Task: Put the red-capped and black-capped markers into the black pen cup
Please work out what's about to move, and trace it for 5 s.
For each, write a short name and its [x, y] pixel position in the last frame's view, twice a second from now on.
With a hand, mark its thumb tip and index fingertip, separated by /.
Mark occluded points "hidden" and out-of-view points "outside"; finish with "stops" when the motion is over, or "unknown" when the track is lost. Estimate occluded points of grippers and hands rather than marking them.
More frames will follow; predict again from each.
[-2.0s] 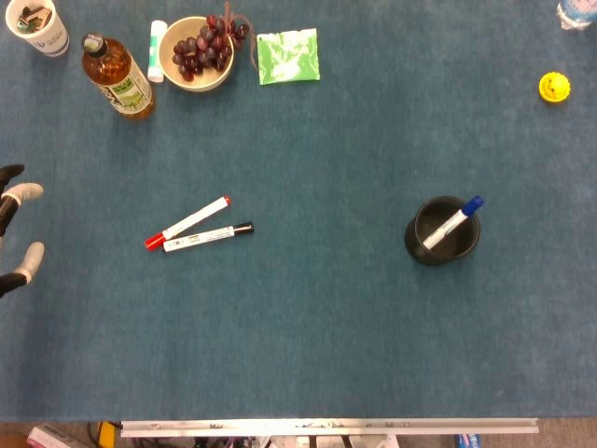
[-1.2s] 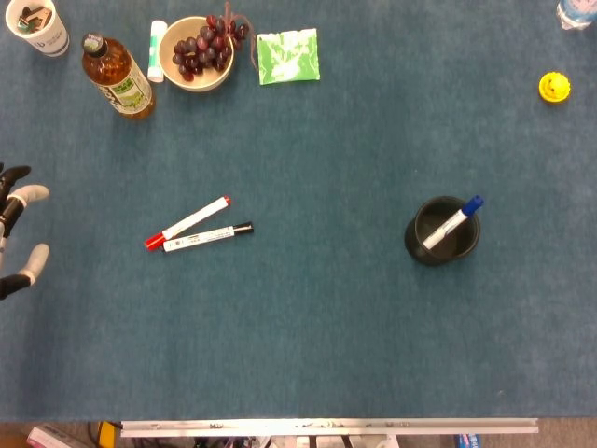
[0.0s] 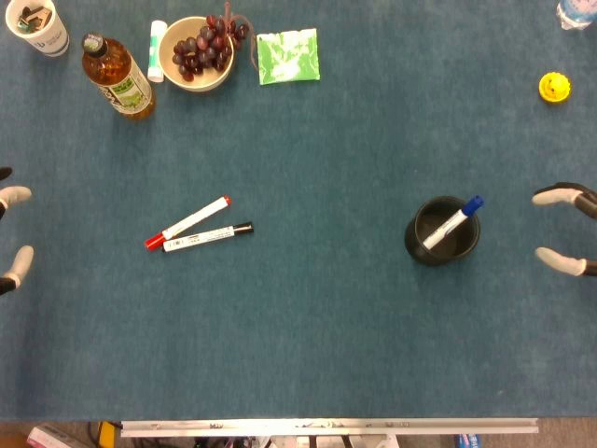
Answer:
black pen cup: [442, 231] [442, 231] [442, 231] [442, 231] [442, 231] [432, 228] [433, 212] [478, 172] [524, 154] [541, 152] [546, 152]
blue-capped marker: [453, 222] [453, 222] [453, 222] [453, 222] [453, 222] [441, 218] [442, 201] [488, 165] [538, 155] [555, 156] [560, 156]
left robot hand: [29, 247]/[30, 194] [23, 245]/[23, 191] [18, 247]/[17, 193] [18, 247]/[17, 193] [17, 247]/[17, 193] [16, 247]/[16, 193] [22, 245]/[27, 190] [75, 245]/[92, 196] [103, 247]/[120, 205] [125, 253]/[145, 204] [145, 255]/[166, 200]
right robot hand: [537, 251]/[534, 200] [493, 259]/[493, 205] [470, 267]/[471, 204] [454, 268]/[456, 200] [442, 265]/[441, 196] [429, 262]/[421, 194] [429, 246]/[429, 178] [467, 213]/[485, 131] [509, 199]/[524, 112] [524, 198]/[538, 110] [529, 198]/[543, 110]

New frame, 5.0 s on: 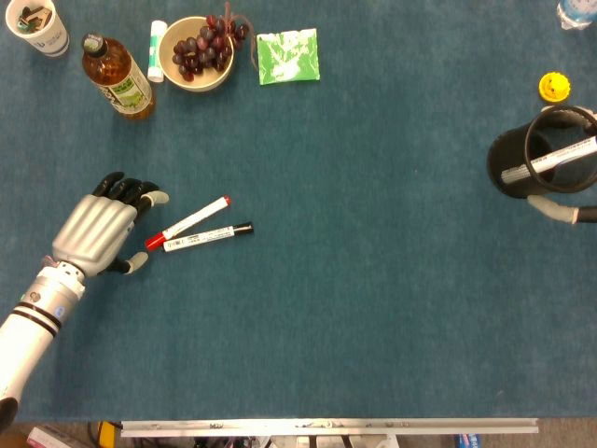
red-capped marker: [188, 223] [188, 222] [188, 221] [186, 219] [184, 213] [185, 215] [185, 215] [185, 215] [191, 219] [199, 229] [201, 230]
black-capped marker: [207, 237] [207, 237] [207, 237] [207, 237] [207, 237] [207, 237] [207, 237] [207, 237] [209, 237] [213, 245] [214, 248]
black pen cup: [546, 152] [552, 151] [556, 151] [557, 153] [560, 154] [565, 152] [568, 150] [571, 149] [576, 148] stops
blue-capped marker: [560, 156] [566, 156] [570, 156] [571, 158] [574, 159] [579, 158] [581, 157] [584, 156] [588, 154] stops
left robot hand: [145, 255]/[166, 200] [157, 252]/[178, 187] [158, 249]/[180, 185] [155, 239]/[175, 176] [155, 227]/[172, 172] [156, 236]/[166, 204] [159, 234]/[166, 208] [160, 232]/[167, 212] [165, 233]/[172, 215] [171, 232]/[175, 219] [173, 229]/[178, 217]
right robot hand: [529, 198]/[543, 110] [534, 198]/[549, 108] [537, 198]/[552, 108] [537, 200]/[553, 110] [540, 199]/[556, 111] [544, 198]/[561, 109] [546, 196]/[563, 108] [550, 195]/[566, 107] [553, 194]/[571, 105] [557, 192]/[576, 103] [556, 192]/[576, 103]

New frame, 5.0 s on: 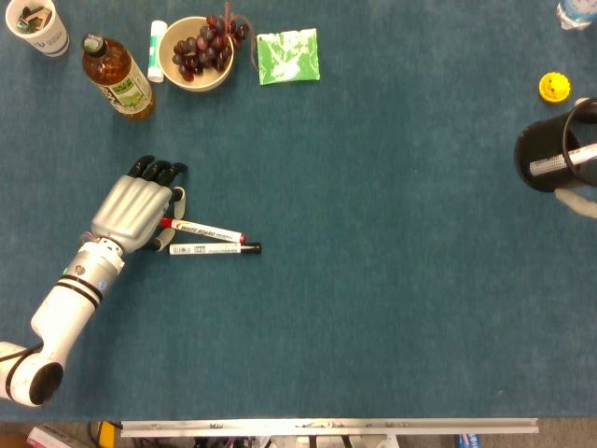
red-capped marker: [201, 230] [196, 218] [174, 188] [166, 176] [175, 175] [195, 180] [209, 193] [218, 196] [224, 188] [231, 192] [256, 190]
black pen cup: [579, 146] [568, 151] [512, 166] [434, 187] [364, 206] [313, 213] [288, 209] [276, 209] [271, 210] [264, 207] [267, 201]
blue-capped marker: [591, 152] [580, 158] [524, 168] [442, 179] [363, 192] [312, 200] [288, 196] [275, 195] [269, 197] [263, 193] [269, 180]
left robot hand: [173, 229]/[178, 217] [167, 215]/[172, 203] [142, 186]/[146, 174] [130, 173]/[134, 161] [136, 170]/[141, 159] [155, 172]/[161, 161] [175, 181]/[182, 172] [187, 183]/[194, 173] [190, 180]/[199, 169] [199, 183]/[208, 172] [190, 180]/[223, 136]
right robot hand: [556, 192]/[576, 103] [547, 198]/[562, 109] [498, 212]/[511, 125] [431, 230]/[440, 145] [370, 246]/[369, 164] [326, 250]/[320, 170] [301, 247]/[295, 167] [289, 246]/[283, 167] [283, 247]/[278, 168] [276, 245]/[272, 166] [279, 238]/[277, 159]

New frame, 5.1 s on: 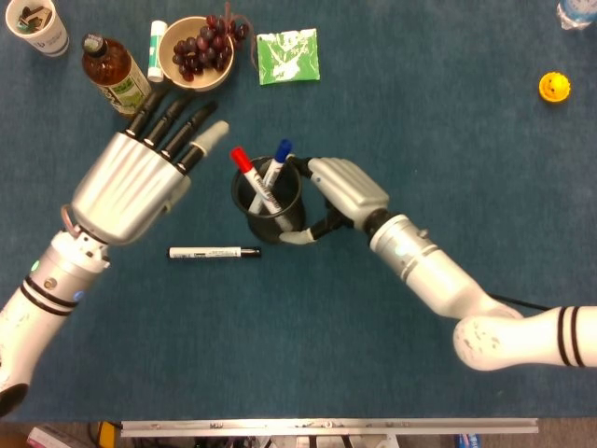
red-capped marker: [261, 189] [320, 158] [373, 147] [403, 135] [410, 139] [417, 137] [423, 135] [428, 133] [430, 132] [428, 132] [418, 141]
black-capped marker: [214, 252] [214, 252] [214, 252] [214, 252] [214, 252] [214, 252] [214, 252] [214, 252] [214, 251] [213, 245] [201, 220]
black pen cup: [269, 200] [330, 169] [385, 159] [413, 147] [421, 149] [428, 147] [433, 146] [438, 144] [440, 143] [439, 144] [428, 153]
blue-capped marker: [271, 176] [333, 147] [391, 135] [421, 123] [429, 126] [437, 124] [443, 123] [449, 120] [451, 119] [451, 119] [439, 128]
left robot hand: [188, 179]/[226, 126] [128, 175]/[150, 125] [126, 210]/[140, 180] [174, 240]/[189, 213] [207, 258]/[221, 233] [222, 263]/[234, 241] [231, 263]/[241, 245] [231, 259]/[238, 244] [232, 258]/[238, 246] [231, 255]/[235, 246] [219, 230]/[221, 219]
right robot hand: [281, 236]/[279, 158] [336, 210]/[341, 129] [387, 200]/[394, 114] [411, 189]/[424, 101] [418, 192]/[432, 103] [425, 191]/[440, 102] [429, 190]/[445, 101] [433, 187]/[451, 99] [434, 186]/[453, 98] [434, 187]/[453, 99] [425, 196]/[440, 106]

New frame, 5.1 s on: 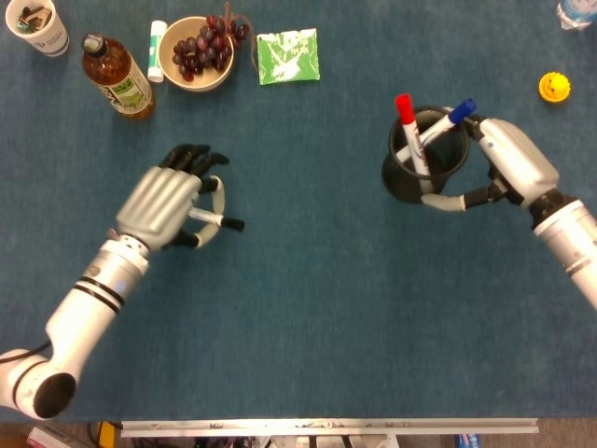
red-capped marker: [415, 144] [368, 170] [307, 190] [271, 194] [251, 191] [241, 187] [240, 185] [261, 182] [295, 190] [310, 198] [308, 209]
black-capped marker: [199, 215] [185, 182] [179, 159] [192, 157] [217, 166] [230, 168] [244, 180] [282, 198] [316, 206] [329, 213] [328, 223]
black pen cup: [425, 155] [380, 180] [321, 199] [282, 202] [257, 197] [251, 195] [250, 194] [270, 197] [303, 204] [318, 208] [317, 216]
blue-capped marker: [436, 131] [386, 158] [325, 182] [287, 186] [264, 180] [258, 178] [258, 175] [274, 173] [309, 181] [325, 188] [324, 198]
left robot hand: [216, 224]/[218, 213] [198, 189]/[196, 176] [189, 164]/[184, 148] [200, 160]/[195, 143] [223, 167]/[218, 150] [236, 168]/[230, 150] [240, 173]/[236, 144] [227, 171]/[229, 94] [211, 173]/[212, 94] [209, 181]/[212, 102] [208, 183]/[211, 106]
right robot hand: [423, 198]/[437, 108] [381, 221]/[386, 136] [328, 238]/[325, 157] [293, 240]/[286, 161] [269, 234]/[263, 156] [261, 233]/[257, 153] [260, 233]/[256, 153] [281, 235]/[275, 157] [314, 240]/[307, 164] [327, 243]/[321, 170] [327, 250]/[317, 179]

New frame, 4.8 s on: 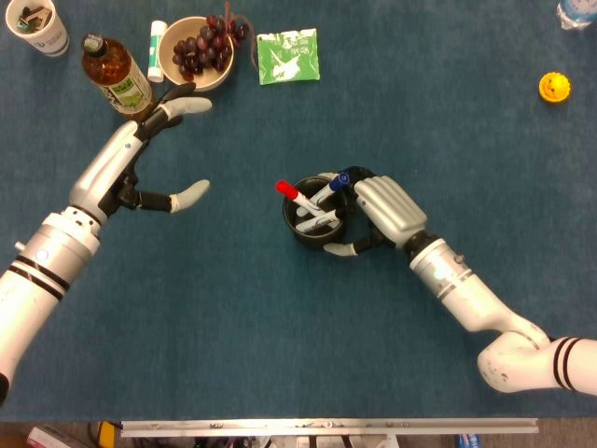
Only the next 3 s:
red-capped marker: [307, 204] [310, 214] [316, 220] stops
black-capped marker: [326, 219] [332, 227] [337, 232] stops
black pen cup: [315, 212] [320, 220] [327, 222] stops
blue-capped marker: [323, 194] [327, 204] [334, 210] stops
left robot hand: [207, 182]/[210, 105] [210, 185]/[212, 109] [212, 186]/[216, 110] [207, 186]/[212, 110] [167, 181]/[169, 109] [102, 185]/[102, 122] [66, 199]/[63, 140]
right robot hand: [325, 246]/[318, 175] [332, 253]/[317, 180] [347, 256]/[325, 170] [381, 260]/[354, 170] [465, 229]/[443, 155] [529, 194]/[515, 147] outside

